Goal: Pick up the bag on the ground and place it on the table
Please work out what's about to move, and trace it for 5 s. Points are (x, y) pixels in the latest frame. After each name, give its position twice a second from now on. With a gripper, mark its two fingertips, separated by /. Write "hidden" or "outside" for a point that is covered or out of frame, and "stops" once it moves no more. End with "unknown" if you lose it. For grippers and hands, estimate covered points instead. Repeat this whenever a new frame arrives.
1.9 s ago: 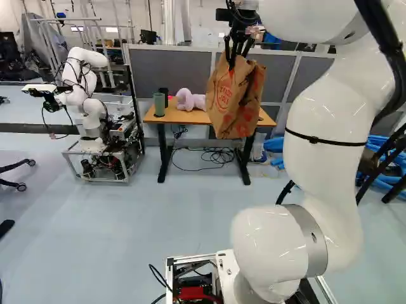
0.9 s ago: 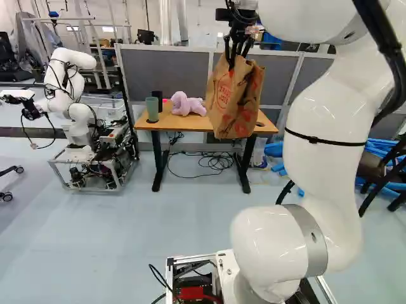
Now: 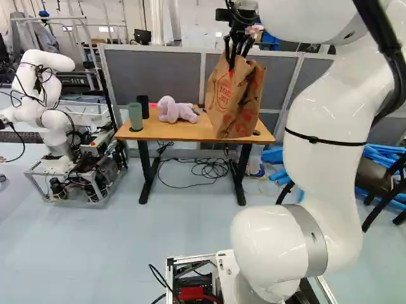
brown paper bag: (235, 98) (234, 98) (234, 98) (234, 98) (234, 98) (234, 98) (233, 99) (232, 104) (230, 109) (229, 115) (228, 121)
robot's right gripper: (230, 78)/(232, 78) (230, 78)/(232, 78) (230, 78)/(232, 78) (230, 78)/(232, 78) (230, 78)/(232, 78) (230, 78)/(232, 78) (230, 79)/(231, 79) (229, 86)/(230, 86) (228, 92)/(229, 92) (227, 98)/(228, 98) (226, 104)/(227, 104)

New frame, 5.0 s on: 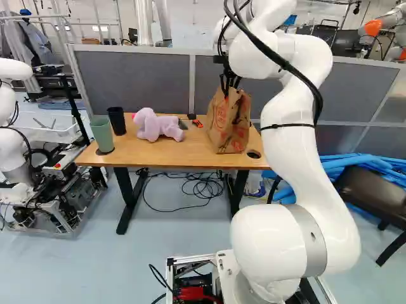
robot's right gripper: (226, 104)/(227, 104) (225, 109)/(227, 109) (224, 108)/(228, 109) (216, 105)/(237, 106) (215, 103)/(238, 104) (216, 97)/(240, 98) (217, 90)/(242, 91) (219, 83)/(245, 84) (220, 78)/(247, 79) stops

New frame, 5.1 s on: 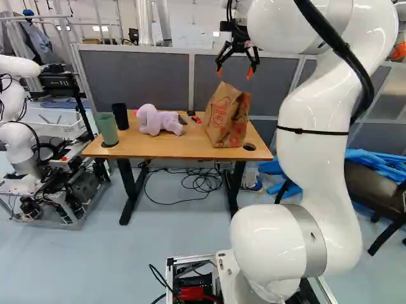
brown paper bag: (226, 116) (223, 111) (221, 107) stops
robot's right gripper: (220, 78)/(247, 79) (220, 78)/(247, 79) (220, 78)/(247, 79) (220, 78)/(247, 79) (220, 79)/(246, 80) (219, 81)/(245, 82) (217, 86)/(242, 87) (215, 92)/(239, 93) (212, 100)/(237, 100) (210, 109)/(235, 109) (209, 118)/(234, 118)

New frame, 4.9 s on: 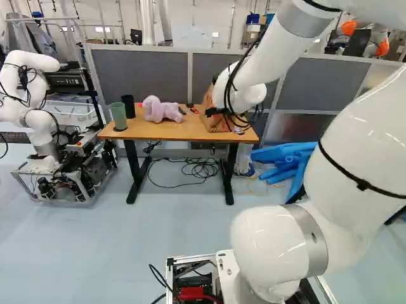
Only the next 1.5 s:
robot's right gripper: (209, 116)/(234, 116) (209, 124)/(235, 124) (209, 130)/(236, 129) (210, 134)/(237, 134)

